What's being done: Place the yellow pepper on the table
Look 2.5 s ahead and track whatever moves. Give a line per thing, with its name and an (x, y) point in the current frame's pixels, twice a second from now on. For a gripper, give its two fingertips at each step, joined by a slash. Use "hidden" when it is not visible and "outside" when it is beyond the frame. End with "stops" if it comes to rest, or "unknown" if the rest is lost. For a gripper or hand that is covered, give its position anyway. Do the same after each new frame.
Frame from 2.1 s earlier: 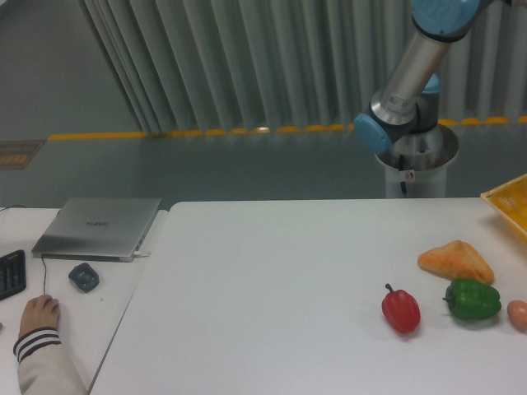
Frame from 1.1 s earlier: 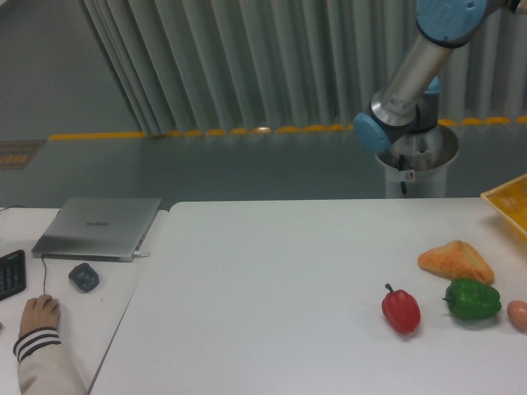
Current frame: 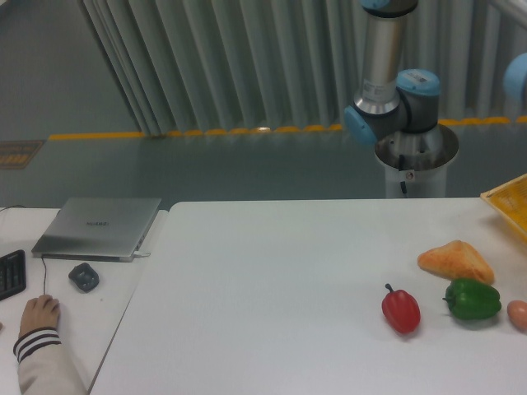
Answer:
yellow bell pepper: hidden (508, 281) (478, 329) (472, 341) stops
gripper: outside (524, 292)/(507, 283) (491, 346)/(475, 337) (504, 352)/(459, 326) (518, 304)/(470, 282) outside

